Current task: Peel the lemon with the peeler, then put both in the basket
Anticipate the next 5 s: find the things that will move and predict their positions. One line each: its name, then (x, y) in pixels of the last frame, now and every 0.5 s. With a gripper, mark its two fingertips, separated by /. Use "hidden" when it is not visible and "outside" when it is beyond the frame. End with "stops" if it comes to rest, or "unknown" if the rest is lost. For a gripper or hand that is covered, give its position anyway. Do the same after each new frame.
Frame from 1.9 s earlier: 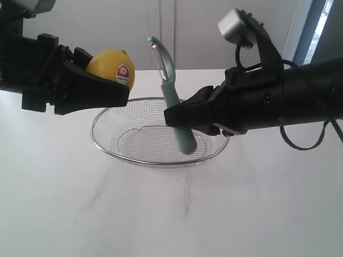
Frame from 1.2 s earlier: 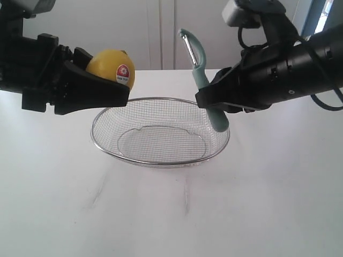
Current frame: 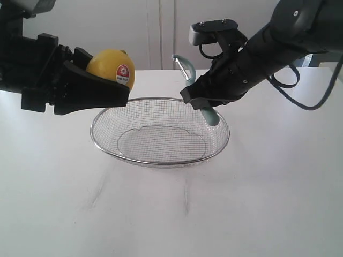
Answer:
teal peeler: (196, 90) (192, 95) (189, 105) (186, 110) (185, 116) (185, 119) (185, 124) (185, 126) (185, 129) (185, 134) (181, 138)
robot's right gripper: (193, 106)/(204, 102) (191, 108)/(201, 104) (187, 117)/(196, 113) (183, 121)/(192, 117) (184, 126)/(193, 122) (183, 129)/(192, 125) (183, 135)/(192, 131) (183, 138)/(192, 133) (183, 138)/(192, 134) (182, 144)/(194, 138) (180, 118)/(194, 114)

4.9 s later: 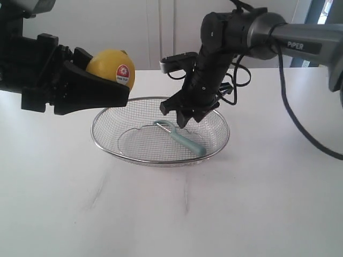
yellow lemon: (110, 73) (110, 73) (110, 73) (110, 75) (110, 77) (109, 79) (109, 80) (109, 80) (92, 84) (102, 85) (114, 92)
robot's left gripper: (128, 87)/(128, 98) (128, 87)/(128, 98) (128, 86)/(128, 98) (126, 91)/(127, 104) (126, 91)/(127, 105) (126, 91)/(127, 105) (126, 92)/(127, 105) (125, 93)/(127, 105) (92, 99)/(106, 107) (91, 96)/(112, 112) (95, 89)/(116, 106)
robot's right gripper: (178, 126)/(195, 121) (190, 114)/(190, 114) (192, 118)/(192, 118) (199, 122)/(199, 122) (231, 98)/(231, 98) (267, 92)/(267, 92) (288, 91)/(288, 91) stops

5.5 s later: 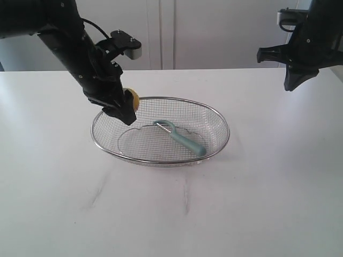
yellow lemon: (127, 101) (136, 110) (139, 120) (141, 126) (143, 128) (144, 130) (144, 132) stops
robot's left gripper: (116, 107)/(135, 122) (129, 116)/(148, 128) (133, 124)/(152, 136) (134, 130)/(153, 141) (134, 131)/(154, 142) (132, 132)/(155, 145) (132, 137)/(155, 149) (132, 137)/(155, 150) (130, 113)/(154, 127) (133, 107)/(145, 114) (137, 104)/(139, 105)

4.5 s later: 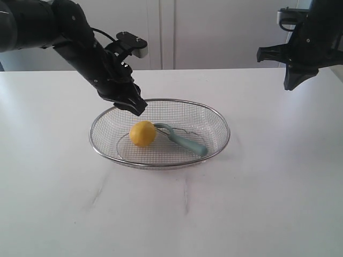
robot's left gripper: (133, 107)/(145, 114) (137, 104)/(139, 105) (113, 107)/(114, 107) (82, 114)/(83, 114) (66, 102)/(68, 103) (46, 84)/(48, 85) (22, 85)/(25, 86) (14, 88)/(16, 88) (14, 88)/(16, 89) (5, 107)/(7, 108) outside

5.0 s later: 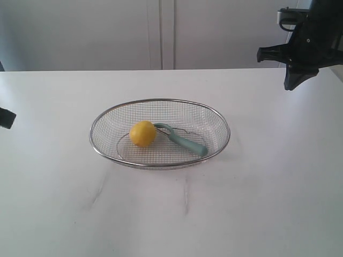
robot's right gripper: (288, 88)/(288, 88) (288, 88)/(288, 88) (288, 88)/(288, 88) (288, 88)/(288, 88) (288, 88)/(288, 88) (288, 86)/(288, 86) (287, 84)/(287, 84) (287, 84)/(287, 84) (287, 84)/(287, 84) (286, 83)/(286, 83) (283, 70)/(284, 70)

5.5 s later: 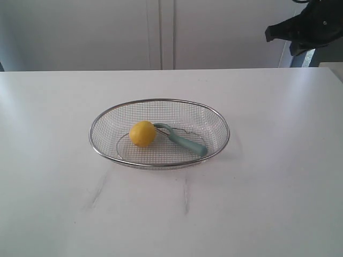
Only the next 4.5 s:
robot's right gripper: (294, 53)/(294, 53) (306, 53)/(307, 53) (326, 63)/(326, 63) outside outside outside outside outside outside outside

